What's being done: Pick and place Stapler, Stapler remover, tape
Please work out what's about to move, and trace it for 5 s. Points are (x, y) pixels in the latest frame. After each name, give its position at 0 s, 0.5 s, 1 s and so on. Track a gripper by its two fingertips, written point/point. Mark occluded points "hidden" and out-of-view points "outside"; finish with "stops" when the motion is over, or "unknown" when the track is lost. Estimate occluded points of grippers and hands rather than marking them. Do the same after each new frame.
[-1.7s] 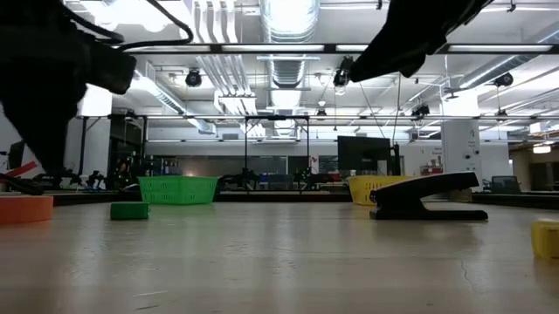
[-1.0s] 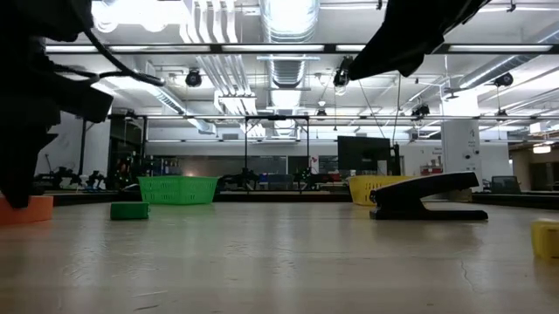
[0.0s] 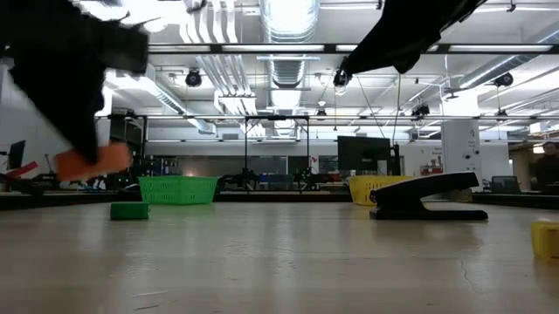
orange tape roll: (93, 162) hidden hidden hidden hidden hidden hidden hidden hidden (345, 85) (356, 125)
robot's left gripper: (95, 159)/(94, 157) outside outside outside outside outside outside outside outside outside outside
robot's right gripper: (347, 68)/(347, 72) (330, 18)/(328, 30) outside outside outside outside outside outside (322, 35)/(323, 38) (356, 92)/(358, 93) (366, 124)/(369, 124)

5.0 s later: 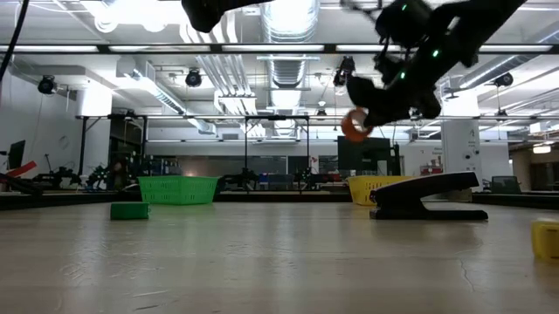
orange tape roll: (356, 125) (367, 148) (375, 171) (375, 183) stops
black stapler: (425, 198) (425, 198) (425, 198) (425, 198) (425, 198) (425, 198) (425, 198) (425, 198) (425, 198) (423, 197) (400, 182)
robot's left gripper: outside outside outside (278, 15)/outside (263, 44)/(274, 32) (259, 52)/(270, 39) (259, 52)/(270, 39) (260, 52)/(270, 39) (260, 52)/(270, 39) (258, 55)/(269, 43) (261, 52)/(272, 38)
robot's right gripper: (366, 124)/(369, 124) (378, 162)/(381, 162) (375, 161)/(387, 159) (364, 157)/(379, 154) (341, 128)/(353, 126) (361, 124)/(366, 120) (414, 145)/(406, 146) (445, 173)/(433, 170) (453, 192)/(440, 187) (450, 198)/(440, 194) (424, 184)/(415, 182)

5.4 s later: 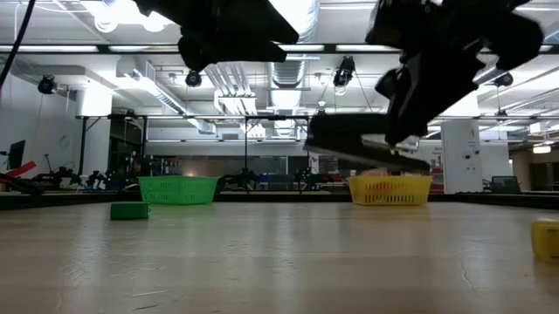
black stapler: (364, 140) (353, 117) (343, 106) (335, 113) (327, 120) (265, 132) (195, 116) (166, 137) (171, 155) (175, 173) hidden
robot's left gripper: (279, 55)/(290, 39) (312, 60)/(322, 37) (331, 77)/(343, 56) (339, 96)/(351, 81) (331, 103)/(342, 93) (268, 130)/(279, 130) (193, 111)/(202, 118) (161, 128)/(172, 134) (171, 145)/(183, 149) (170, 155)/(183, 156) (172, 163)/(187, 160)
robot's right gripper: (393, 141)/(385, 143) (379, 104)/(370, 110) (375, 97)/(366, 104) (374, 97)/(366, 104) (377, 101)/(368, 109) (396, 120)/(382, 127) (376, 123)/(367, 126) (371, 121)/(362, 122) stops

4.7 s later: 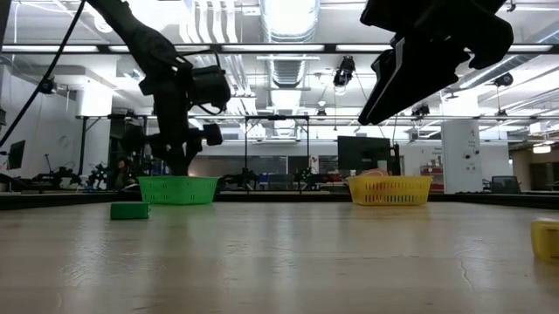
small green staple remover: (129, 211) (129, 211) (129, 211) (129, 211) (129, 211) (129, 211) (129, 211) (130, 211) (132, 211) (146, 208) (175, 163)
robot's left gripper: (171, 158)/(184, 157) (172, 163)/(186, 160) (200, 159)/(213, 158) (232, 121)/(239, 114) (162, 141)/(160, 134) (136, 175)/(131, 177) (132, 192)/(127, 198) (141, 206)/(137, 211) (142, 207)/(140, 210) (151, 202)/(151, 204) (183, 171)/(186, 174)

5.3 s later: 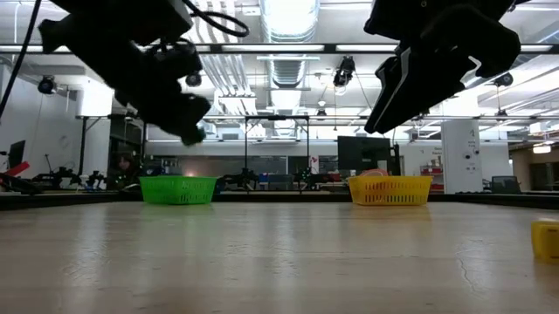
small green staple remover: (193, 136) (178, 144) (176, 154) (176, 164) (176, 172) hidden hidden hidden hidden hidden hidden
small yellow stapler: (550, 239) (550, 239) (550, 239) (550, 239) (550, 239) (550, 239) (550, 239) (550, 239) (557, 241) (554, 242) (451, 192)
robot's left gripper: (194, 134)/(199, 137) (180, 132)/(186, 134) (173, 155)/(179, 155) (177, 158)/(184, 158) (174, 158)/(184, 159) (200, 155)/(210, 153) (252, 107)/(260, 98) (256, 74)/(264, 61) (256, 73)/(264, 60) (255, 75)/(263, 62) (256, 71)/(264, 51)
robot's right gripper: (376, 130)/(368, 131) (376, 130)/(367, 131) (376, 131)/(367, 131) (376, 131)/(367, 131) (376, 131)/(367, 131) (380, 135)/(370, 135) (467, 113)/(439, 141) (534, 172)/(492, 195) outside outside (458, 206)/(443, 202)

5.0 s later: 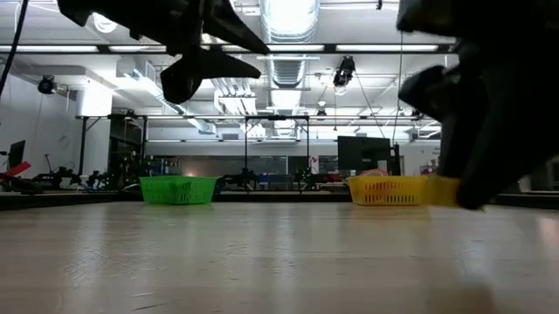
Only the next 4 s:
small yellow stapler: (451, 192) (336, 118) (300, 90) (293, 91) (286, 87) (287, 88) (283, 96) (251, 109) (200, 124)
robot's left gripper: (256, 71)/(264, 51) (257, 78)/(266, 54) (270, 89)/(280, 63) (272, 95)/(282, 70) (277, 100)/(287, 75) (284, 87)/(289, 75) (285, 90)/(289, 79) (249, 111)/(256, 104) (195, 109)/(202, 107)
robot's right gripper: (458, 206)/(443, 202) (328, 113)/(325, 108) (304, 100)/(303, 95) (296, 96)/(295, 91) (290, 92)/(290, 87) (291, 93)/(290, 88) (309, 109)/(308, 98) (345, 132)/(343, 116) (342, 144)/(342, 129)

